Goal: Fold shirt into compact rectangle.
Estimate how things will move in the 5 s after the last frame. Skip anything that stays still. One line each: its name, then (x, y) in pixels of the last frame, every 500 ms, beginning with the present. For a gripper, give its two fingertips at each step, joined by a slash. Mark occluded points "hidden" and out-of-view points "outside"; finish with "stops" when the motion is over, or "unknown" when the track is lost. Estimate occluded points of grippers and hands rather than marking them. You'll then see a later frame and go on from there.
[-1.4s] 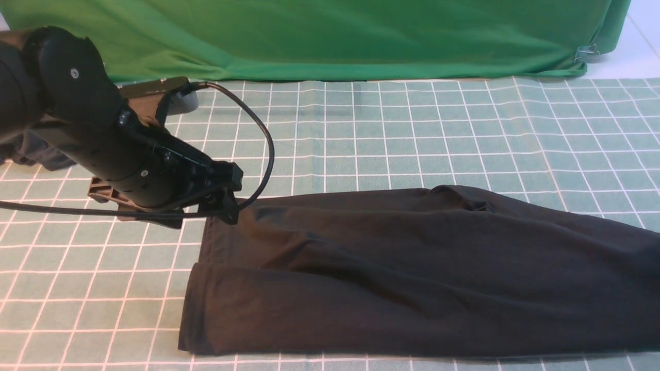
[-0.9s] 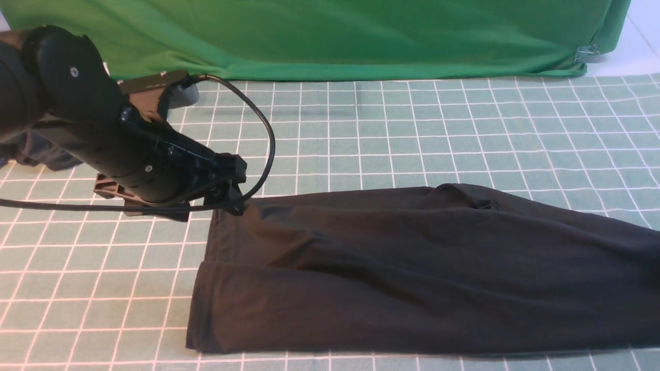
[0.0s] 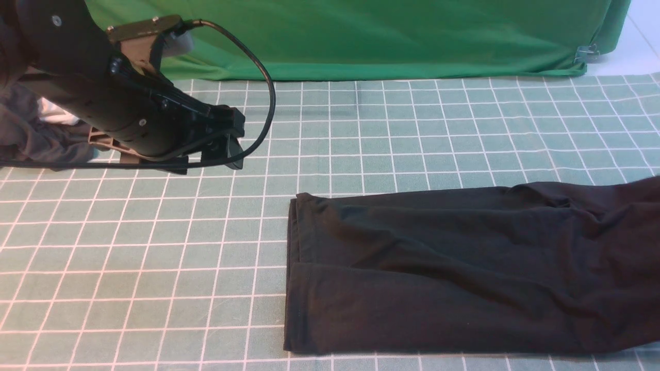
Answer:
dark gray shirt: (495, 270) (460, 269) (436, 268) (429, 269) (424, 270) (421, 271) stops
robot's left gripper: (190, 165)/(236, 161) (194, 149)/(238, 145) (215, 142)/(217, 142) (215, 139)/(216, 138) (212, 139)/(217, 138) (210, 138)/(219, 137) (207, 138)/(219, 136) (206, 137)/(219, 136) (205, 136)/(220, 135) (205, 114)/(221, 113) (207, 107)/(224, 105)
robot's right gripper: outside (560, 127)/(564, 127) (328, 209)/(334, 209) (292, 220)/(327, 219) (320, 285)/(321, 285) (337, 230)/(338, 230) outside outside outside outside outside

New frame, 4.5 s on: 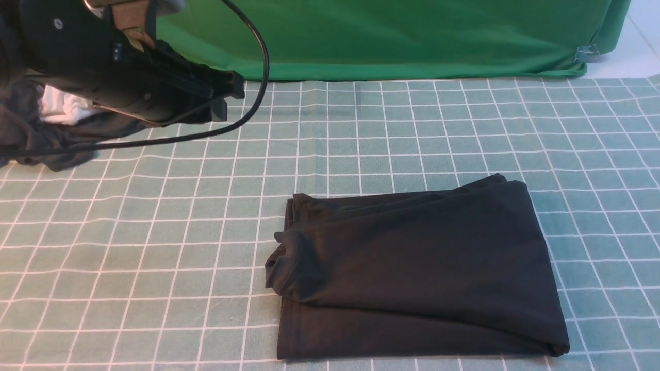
robot's left gripper: (205, 114)/(221, 113) (207, 107)/(224, 105) (203, 124)/(220, 123) (197, 116)/(201, 116) (137, 135)/(138, 135) (84, 273)/(85, 274) (40, 248)/(42, 248) (52, 279)/(53, 279) (49, 306)/(50, 306) (40, 313)/(42, 313) (39, 314)/(40, 314)

